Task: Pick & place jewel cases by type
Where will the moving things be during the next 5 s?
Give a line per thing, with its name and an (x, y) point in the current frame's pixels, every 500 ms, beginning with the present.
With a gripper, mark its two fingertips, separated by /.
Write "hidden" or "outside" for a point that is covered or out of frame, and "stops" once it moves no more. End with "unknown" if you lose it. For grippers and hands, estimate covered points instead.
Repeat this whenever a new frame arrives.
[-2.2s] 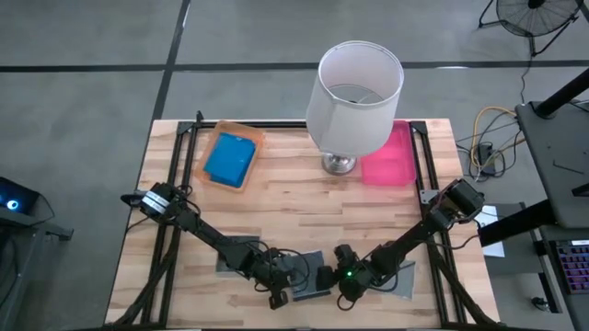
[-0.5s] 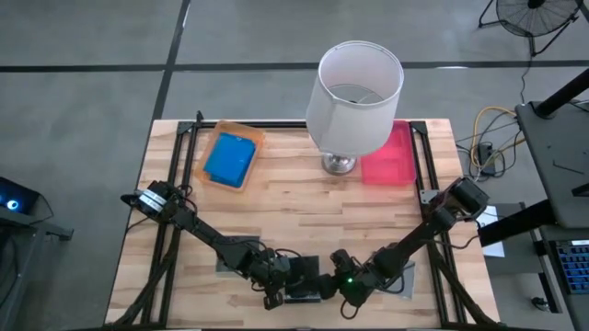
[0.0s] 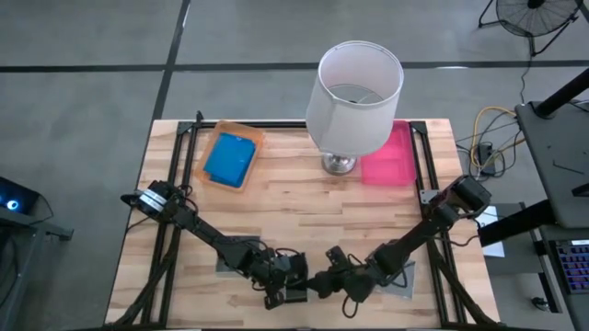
black CD jewel case: (294, 278) (297, 275) (303, 275) (303, 275) (321, 252) (339, 229) (357, 206) (354, 209) (362, 200) (385, 210) (412, 250)
robot's left gripper: (283, 282)/(283, 282) (291, 280)/(291, 280) (292, 279)/(292, 279) (289, 278)/(289, 278) (277, 276)/(277, 276) (274, 255)/(274, 255) (271, 249)/(271, 249) (278, 250)/(278, 250) (298, 232)/(298, 232) (293, 224)/(293, 224) (287, 220)/(287, 220)
robot's right gripper: (301, 282)/(308, 279) (298, 279)/(305, 276) (303, 280)/(308, 278) (308, 280)/(311, 279) (313, 281)/(313, 281) (340, 250)/(340, 250) (364, 215)/(364, 215) (357, 220)/(357, 220) (378, 208)/(378, 208) (382, 221)/(382, 220) (424, 282)/(424, 281)

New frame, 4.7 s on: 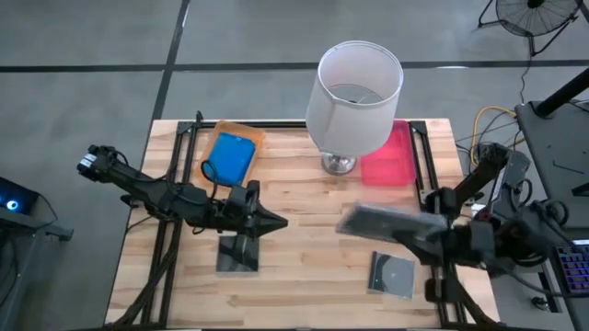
black CD jewel case: (394, 223) (425, 268) (456, 313) (422, 277) (389, 242) (355, 207) (377, 236) (375, 230) (364, 211) (361, 185) (353, 171)
robot's left gripper: (289, 222)/(289, 222) (287, 220)/(287, 220) (288, 218)/(288, 218) (288, 217)/(288, 217) (288, 216)/(288, 216) (288, 216)/(288, 216) (276, 211)/(276, 211) (265, 205)/(258, 216) (285, 195)/(277, 221) (298, 174)/(298, 200) (292, 165)/(291, 190)
robot's right gripper: (393, 234)/(393, 233) outside (452, 296)/(452, 295) (385, 205)/(385, 204) (367, 196)/(367, 196) (361, 223)/(361, 222) (372, 246)/(372, 245) (373, 244)/(372, 242) (360, 225)/(360, 224) (362, 203)/(362, 201) (354, 185)/(354, 184)

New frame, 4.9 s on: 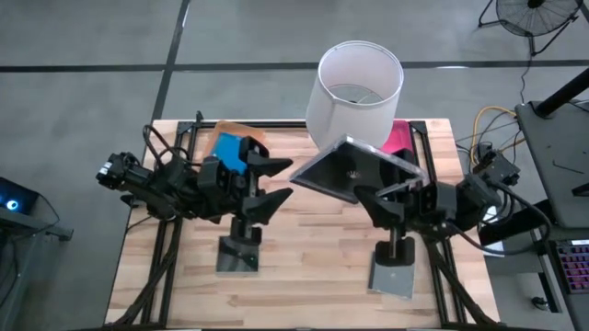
black CD jewel case: (354, 172) (348, 167) (331, 162) (317, 161) (319, 162) (320, 162) (319, 158) (316, 154) (324, 164) (331, 174) (352, 204)
robot's left gripper: (292, 163)/(291, 188) (293, 167)/(290, 192) (293, 162)/(291, 187) (293, 159)/(292, 182) (291, 172)/(291, 175) (291, 172)/(291, 173) (291, 167)/(291, 167) (285, 160)/(285, 160) (283, 163)/(283, 163) (301, 175)/(301, 175) (330, 207)/(330, 207)
robot's right gripper: (355, 187)/(355, 185) (348, 183)/(348, 181) (333, 177)/(334, 176) (321, 176)/(321, 175) (322, 179)/(322, 177) (323, 179)/(323, 176) (325, 182)/(325, 171) (336, 182)/(337, 163) (364, 191)/(368, 172) (380, 196)/(387, 180) (405, 186)/(410, 170)

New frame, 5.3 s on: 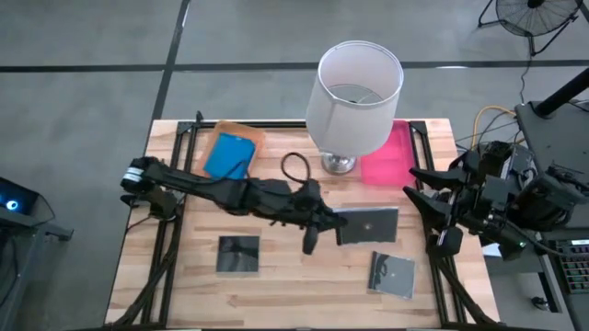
black CD jewel case: (366, 225) (369, 227) (367, 215) (367, 210) (376, 209) (382, 185) (378, 176) (380, 194) (379, 212) (400, 198) (403, 175)
robot's left gripper: (346, 221)/(346, 221) (350, 221)/(350, 221) (348, 210)/(348, 210) (351, 205)/(351, 205) (364, 207)/(364, 207) (367, 183)/(367, 183) (364, 171)/(364, 171) (366, 199)/(366, 199) (363, 210)/(363, 210) (388, 197)/(388, 197) (388, 172)/(388, 172)
robot's right gripper: (403, 187)/(409, 172) (407, 199)/(412, 183) (414, 209)/(418, 194) (409, 218)/(413, 205) (405, 227)/(409, 215) stops

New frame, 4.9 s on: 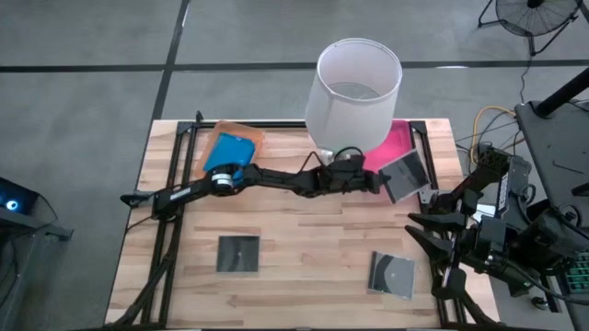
black CD jewel case: (404, 176) (402, 179) (404, 205) (384, 217) (343, 206) (312, 202) (298, 202) stops
robot's left gripper: (390, 176)/(390, 176) (389, 174)/(389, 174) (391, 208)/(392, 208) (376, 213)/(376, 213) (322, 197)/(322, 197) (292, 203)/(292, 203) (279, 200)/(279, 200) stops
robot's right gripper: (406, 226)/(408, 217) (406, 226)/(408, 217) (406, 225)/(408, 217) (417, 235)/(418, 227) (411, 272)/(412, 264) (372, 246)/(376, 239) (343, 248)/(347, 242) (345, 235)/(345, 234) (325, 245)/(325, 245) (361, 255)/(361, 255) (376, 248)/(376, 248)

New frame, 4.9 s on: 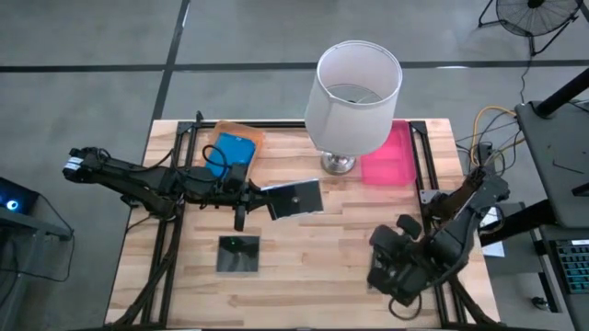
pink plastic bin: (387, 153) (387, 153) (387, 153) (387, 153) (387, 153) (387, 153) (387, 153) (387, 153) (387, 153) (393, 155) (390, 166)
robot's right gripper: (375, 251)/(375, 251) (380, 227)/(380, 227) (392, 204)/(394, 199) (386, 202)/(390, 188) (382, 189)/(384, 176) (384, 189)/(386, 177) (386, 188)/(389, 175) (386, 186)/(389, 175) (386, 185)/(387, 181) (386, 189)/(386, 189) (384, 195)/(384, 195)

